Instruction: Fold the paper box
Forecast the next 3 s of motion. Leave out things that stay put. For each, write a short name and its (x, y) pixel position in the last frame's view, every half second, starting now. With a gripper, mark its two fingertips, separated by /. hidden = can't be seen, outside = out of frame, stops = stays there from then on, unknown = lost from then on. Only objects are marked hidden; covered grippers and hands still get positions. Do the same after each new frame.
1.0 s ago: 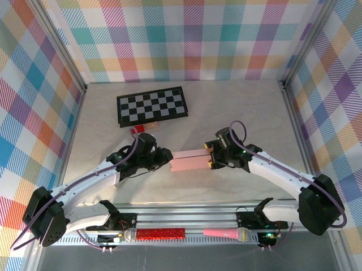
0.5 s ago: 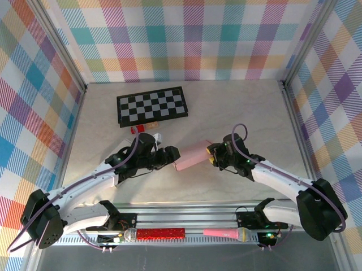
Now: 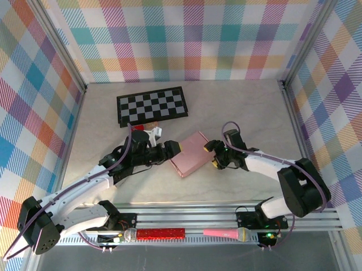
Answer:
robot's left gripper: (173, 153)/(181, 148) (153, 148)/(167, 140) (109, 142)/(132, 140) (102, 148)/(122, 144) (109, 135)/(127, 132) (108, 130)/(127, 128) (116, 134)/(134, 133)
robot's right gripper: (205, 149)/(212, 160) (221, 142)/(236, 157) (245, 149)/(266, 152) (240, 134)/(259, 136) (240, 132)/(258, 132) stops

